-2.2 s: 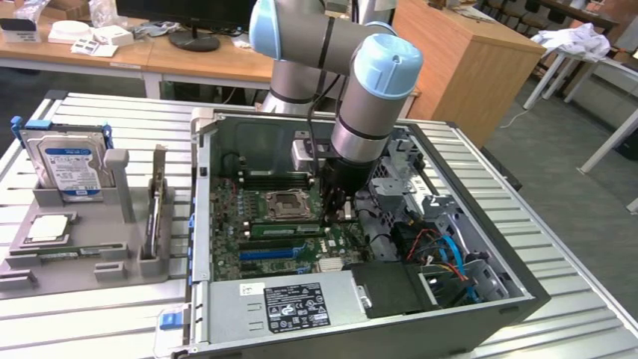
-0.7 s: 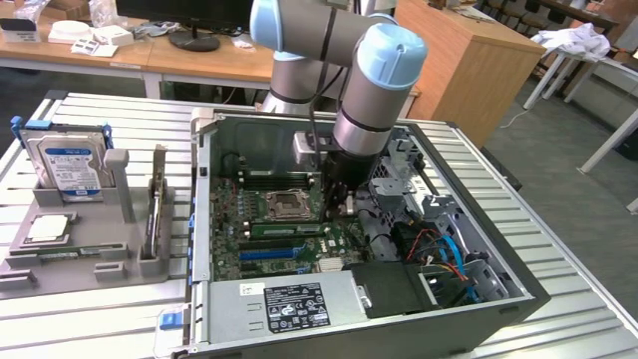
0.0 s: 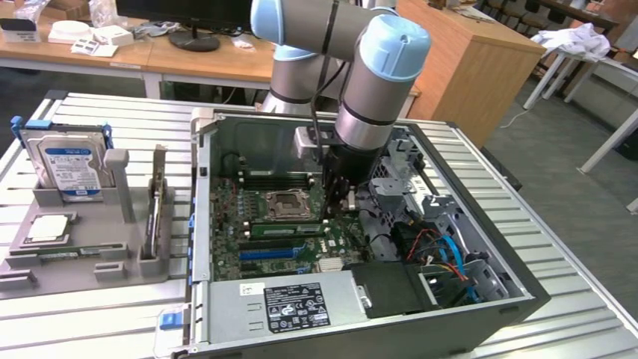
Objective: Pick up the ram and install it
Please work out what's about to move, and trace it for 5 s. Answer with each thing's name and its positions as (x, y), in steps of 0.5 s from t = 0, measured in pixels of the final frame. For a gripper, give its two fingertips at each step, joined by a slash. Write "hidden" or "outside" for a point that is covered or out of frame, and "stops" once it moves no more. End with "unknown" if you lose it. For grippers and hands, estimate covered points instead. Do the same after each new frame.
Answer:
gripper: (327, 218)/(327, 218) (327, 217)/(327, 218) (323, 218)/(323, 218) (316, 218)/(316, 218) (310, 218)/(310, 218) (302, 218)/(302, 218) (295, 218)/(295, 219) (289, 218)/(289, 219) (282, 218)/(282, 219) stops

